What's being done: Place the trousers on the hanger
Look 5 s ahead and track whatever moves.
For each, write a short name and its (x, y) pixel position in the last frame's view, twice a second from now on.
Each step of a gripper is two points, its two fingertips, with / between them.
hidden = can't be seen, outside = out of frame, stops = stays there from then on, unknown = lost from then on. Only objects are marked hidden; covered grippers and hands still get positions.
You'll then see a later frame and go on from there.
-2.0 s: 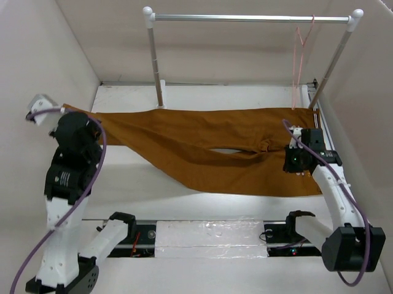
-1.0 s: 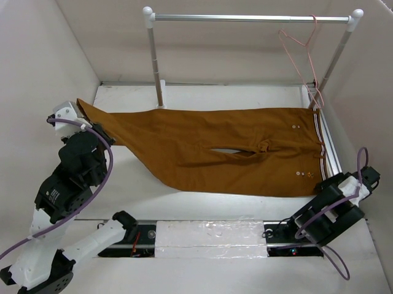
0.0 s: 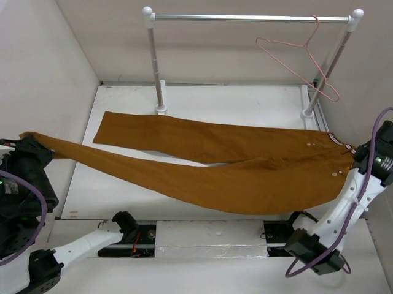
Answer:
brown trousers: (224, 168) (227, 170) (224, 171) (228, 170) (227, 163) (228, 153) (229, 144) (229, 145) stops
pink wire hanger: (300, 61) (299, 58) (297, 60) (299, 60) (300, 61) (299, 61) (301, 61) (294, 61) (297, 60) (292, 56) (292, 59)
robot's left gripper: (28, 135)/(30, 133) (80, 134)/(82, 132) (35, 150)/(37, 148) (118, 130)/(121, 129) (112, 121)/(114, 120) (92, 125)/(93, 124) (101, 111)/(102, 110) (86, 120)/(103, 106) (102, 145)/(111, 133) (107, 138)/(108, 137) (93, 154)/(104, 138)
robot's right gripper: (375, 175)/(375, 175) (355, 187)/(355, 187) (371, 183)/(371, 183) (352, 167)/(352, 167) (341, 152)/(341, 152) (342, 138)/(342, 138) (330, 125)/(330, 125) (316, 120)/(329, 123) (289, 128)/(290, 128) (274, 141)/(277, 140) (274, 149)/(283, 147)

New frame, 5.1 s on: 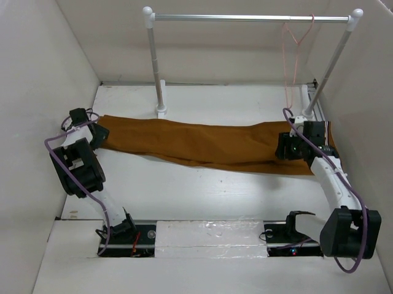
brown trousers: (226, 146) (223, 148) (218, 152) (215, 153) (216, 153) (216, 156) (217, 159) (213, 157) (205, 158) (212, 165) (205, 164)
pink wire hanger: (292, 60) (299, 60) (297, 58) (300, 61) (297, 60) (297, 59) (296, 57) stops
robot's left gripper: (95, 154)/(106, 138) (105, 146)/(105, 145) (93, 159)/(94, 158) (83, 143)/(95, 123) (161, 142)/(176, 135) (139, 162)/(152, 153) (173, 147)/(182, 144) (180, 159)/(182, 158) (187, 165)/(188, 165) (237, 189)/(238, 189) (180, 123)/(181, 123)
robot's right gripper: (277, 153)/(289, 153) (287, 164)/(299, 168) (294, 167)/(294, 167) (286, 161)/(298, 166) (299, 161)/(312, 172) (309, 176)/(315, 182) (319, 176)/(332, 192) (319, 170)/(319, 170) (308, 138)/(309, 139) (319, 131)/(320, 131) (283, 118)/(284, 117)

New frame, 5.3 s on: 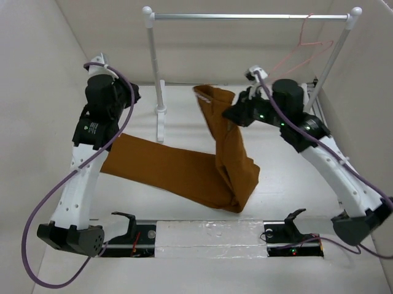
brown trousers: (201, 164) (165, 163) (166, 164) (167, 164) (167, 164) (163, 166) (161, 167) (162, 167) (164, 167) (173, 166) (174, 165)
pink wire hanger: (294, 56) (290, 58) (300, 61) (295, 57) (299, 59) (298, 59) (297, 60) (296, 59) (295, 58) stops
robot's left gripper: (136, 87)/(138, 86) (107, 63)/(109, 61) (92, 126)/(106, 114) (106, 166)/(118, 149) (117, 158)/(118, 156) (103, 151)/(105, 149) (100, 167)/(110, 149) (198, 166)/(208, 164) (219, 178)/(224, 177) (230, 172)/(236, 172) (218, 136)/(234, 137)
robot's right gripper: (224, 111)/(225, 110) (134, 125)/(137, 123) (154, 163)/(157, 159) (197, 163)/(204, 153) (209, 162)/(216, 153) (213, 164)/(220, 156) (206, 168)/(206, 168) (215, 142)/(215, 142) (225, 137)/(225, 137) (274, 52)/(292, 45) (280, 65)/(293, 67)

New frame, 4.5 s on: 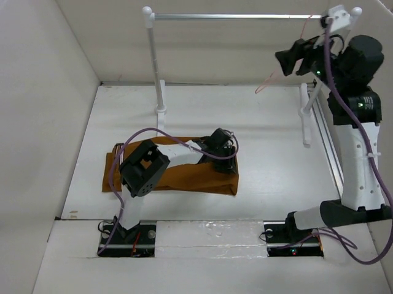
pink wire hanger: (295, 56) (295, 56) (296, 55) (298, 46) (280, 76) (263, 105) (249, 135) (239, 168) (244, 177) (242, 174) (241, 173)
robot's left gripper: (230, 172)/(236, 172) (218, 136)/(234, 137) (202, 153)/(209, 153) (204, 145)/(212, 145) (224, 100)/(242, 102) (246, 107)/(262, 110) (249, 124)/(255, 124) (242, 152)/(247, 151) (241, 166)/(246, 165) (234, 166)/(240, 164) (232, 167)/(237, 165)
robot's right gripper: (274, 52)/(292, 45) (280, 65)/(293, 67) (273, 68)/(276, 69) (274, 63)/(274, 63) (267, 89)/(267, 89) (248, 129)/(248, 129) (244, 153)/(246, 152) (254, 159)/(254, 159) (246, 162)/(246, 162) (238, 166)/(240, 165) (232, 167)/(234, 166)

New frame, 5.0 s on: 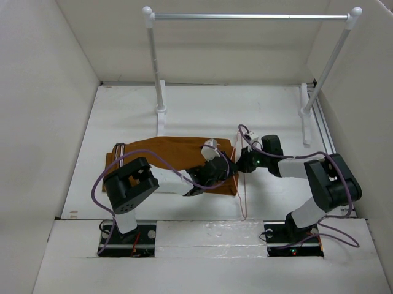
brown trousers: (174, 165) (196, 166) (208, 166) (208, 166) (208, 164) (218, 132) (214, 128) (219, 127) (243, 114) (270, 94) (278, 90)
pink wire hanger: (241, 173) (226, 172) (210, 173) (205, 172) (208, 157) (207, 122) (208, 120) (217, 109) (246, 83) (281, 57) (297, 52)
robot's left gripper: (231, 167)/(237, 165) (218, 167)/(225, 165) (198, 166)/(205, 165) (199, 160)/(206, 159) (206, 137)/(213, 137) (208, 93)/(218, 93) (214, 101)/(223, 102) (212, 89)/(226, 91) (181, 58)/(210, 57) (184, 121)/(208, 123) (180, 122)/(204, 125)
robot's right gripper: (233, 168)/(233, 168) (254, 161)/(254, 161) (268, 161)/(268, 161) (267, 162)/(267, 162) (263, 160)/(270, 159) (237, 129)/(245, 119) (195, 136)/(199, 132) (203, 123)/(203, 123) (233, 91)/(233, 91) (266, 61)/(266, 61) (282, 55)/(282, 55)

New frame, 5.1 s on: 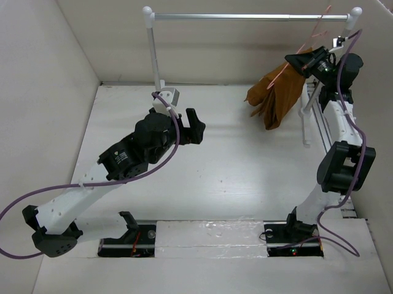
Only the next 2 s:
brown trousers: (280, 89) (292, 97) stops
pink wire hanger: (301, 50) (310, 59) stops
robot's left gripper: (181, 122)/(204, 124) (185, 123)/(210, 125) (177, 107)/(205, 107) (167, 99)/(196, 95) (157, 145)/(183, 141)
robot's right gripper: (287, 55)/(287, 55) (295, 57)/(297, 62) (307, 46)/(317, 53) (310, 57)/(333, 57) (269, 140)/(289, 134)

